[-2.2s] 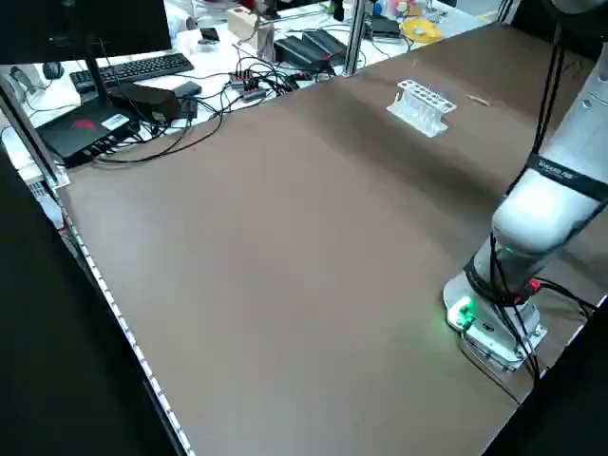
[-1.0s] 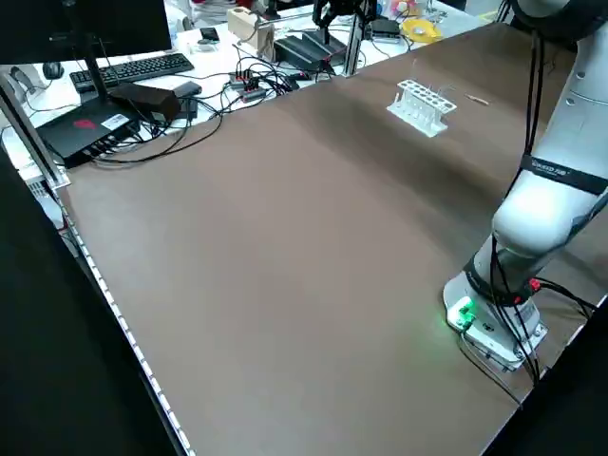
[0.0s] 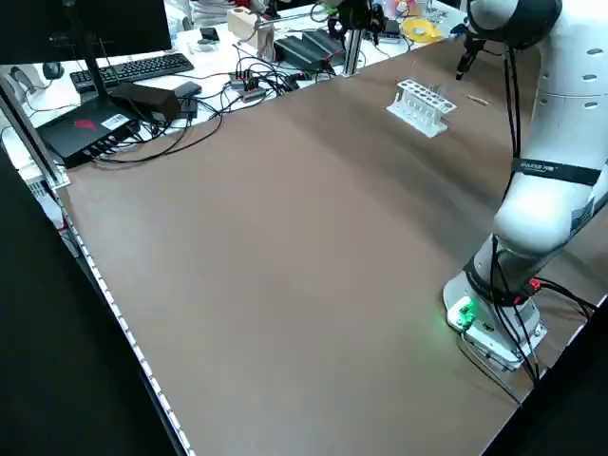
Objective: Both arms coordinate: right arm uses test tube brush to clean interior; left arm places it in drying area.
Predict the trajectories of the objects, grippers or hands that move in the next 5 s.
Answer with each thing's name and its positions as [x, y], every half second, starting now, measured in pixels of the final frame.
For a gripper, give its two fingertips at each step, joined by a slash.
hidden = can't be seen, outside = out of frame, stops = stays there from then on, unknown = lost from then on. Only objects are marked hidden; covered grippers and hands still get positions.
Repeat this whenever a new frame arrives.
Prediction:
left gripper: [345, 48]/[376, 44] [364, 49]/[390, 51] [381, 51]/[404, 58] [396, 55]/[418, 66] [404, 59]/[424, 71] [406, 61]/[424, 73] [408, 62]/[421, 71] [410, 64]/[419, 69] [412, 62]/[417, 66] [412, 55]/[418, 58] [412, 50]/[418, 54]
right gripper: [458, 80]/[465, 72] [456, 90]/[463, 82] [454, 98]/[462, 89] [453, 99]/[462, 90] [454, 99]/[461, 92] [456, 95]/[459, 91] [453, 83]/[457, 80] [451, 72]/[455, 70] [448, 62]/[452, 60] [444, 52]/[448, 50] [441, 47]/[445, 45]

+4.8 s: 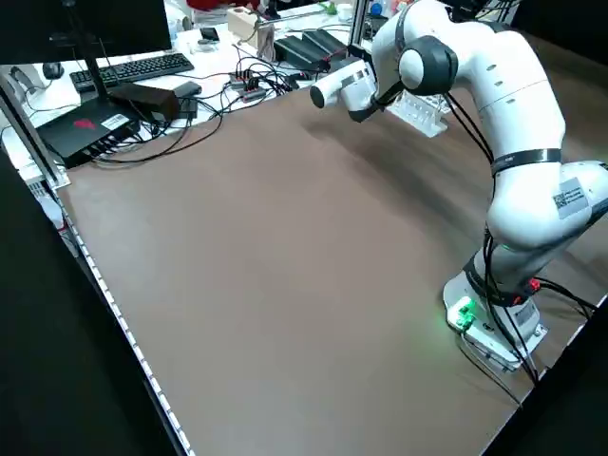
left gripper: [412, 50]/[418, 54] [413, 50]/[418, 53] [413, 49]/[419, 53] [413, 48]/[419, 52] [413, 49]/[419, 52] [414, 49]/[420, 53] [415, 50]/[420, 54] [416, 51]/[421, 55] [417, 53]/[423, 57] [420, 55]/[425, 59] [423, 58]/[429, 62]
right gripper: [442, 47]/[446, 45] [441, 47]/[444, 45] [440, 47]/[443, 45] [439, 47]/[443, 45] [440, 47]/[444, 45] [441, 48]/[444, 46] [441, 49]/[445, 47] [442, 50]/[446, 49] [443, 53]/[447, 52] [444, 56]/[448, 54] [446, 58]/[450, 56]

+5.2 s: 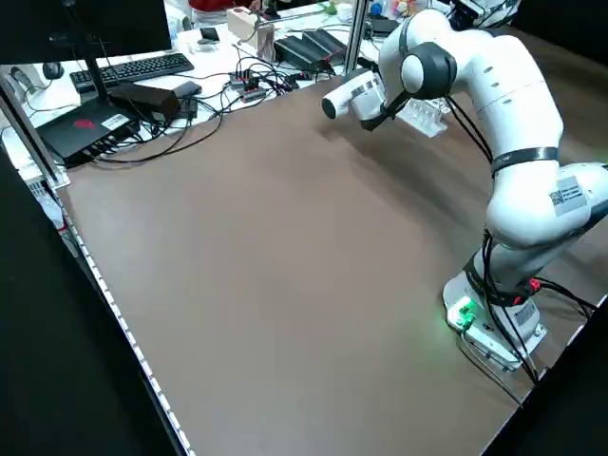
left gripper: [425, 59]/[430, 63] [426, 60]/[432, 63] [428, 60]/[434, 64] [430, 61]/[435, 65] [431, 61]/[437, 65] [432, 62]/[438, 65] [435, 62]/[440, 66] [438, 63]/[444, 67] [442, 63]/[447, 66] stops
right gripper: [447, 59]/[450, 57] [448, 59]/[452, 57] [449, 59]/[453, 57] [450, 58]/[454, 56] [449, 55]/[452, 53] [447, 51]/[451, 50] [447, 48]/[451, 46] [450, 46]/[453, 44] [453, 47]/[457, 45] [456, 48]/[459, 46] [458, 49]/[462, 47]

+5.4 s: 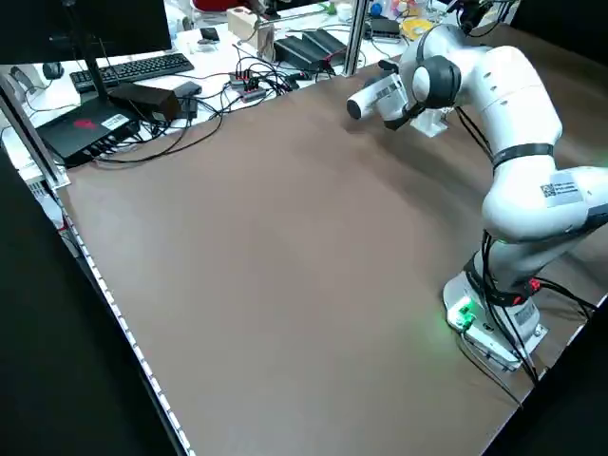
left gripper: [446, 60]/[451, 64] [445, 60]/[451, 64] [445, 60]/[450, 64] [444, 55]/[450, 59] [444, 41]/[449, 45] [443, 27]/[449, 31] [443, 21]/[449, 25] [444, 18]/[450, 22] [444, 15]/[450, 18] [440, 22]/[446, 26] [436, 31]/[441, 34]
right gripper: [460, 50]/[464, 48] [458, 55]/[461, 53] [456, 65]/[459, 63] [453, 76]/[457, 74] [448, 86]/[454, 82] [444, 96]/[451, 90] outside outside outside outside outside

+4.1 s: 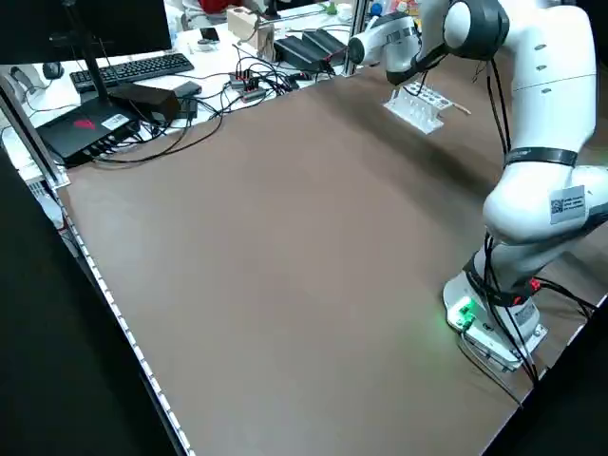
left gripper: [445, 14]/[450, 18] [440, 23]/[445, 27] [435, 32]/[441, 36] [430, 40]/[436, 44] [425, 48]/[430, 52] [422, 55]/[428, 58] [419, 61]/[425, 65] [416, 61]/[422, 65] stops

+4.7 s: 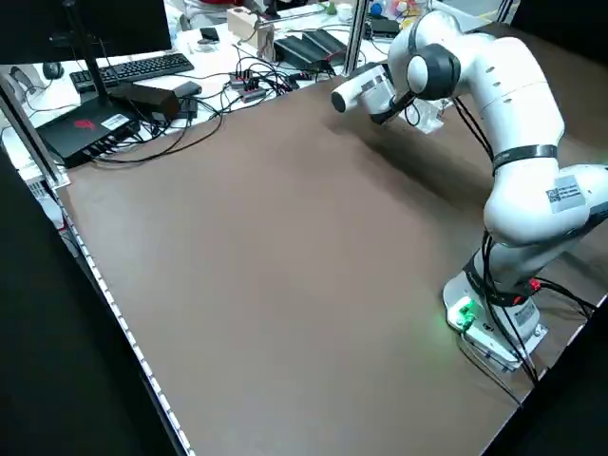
left gripper: [416, 59]/[422, 63] [413, 59]/[419, 63] [410, 60]/[416, 63] [408, 60]/[414, 64] [407, 62]/[412, 66] [405, 64]/[411, 68] [401, 68]/[407, 72] [396, 73]/[402, 77] [391, 69]/[409, 80] [378, 55]/[403, 64] [361, 48]/[386, 49]

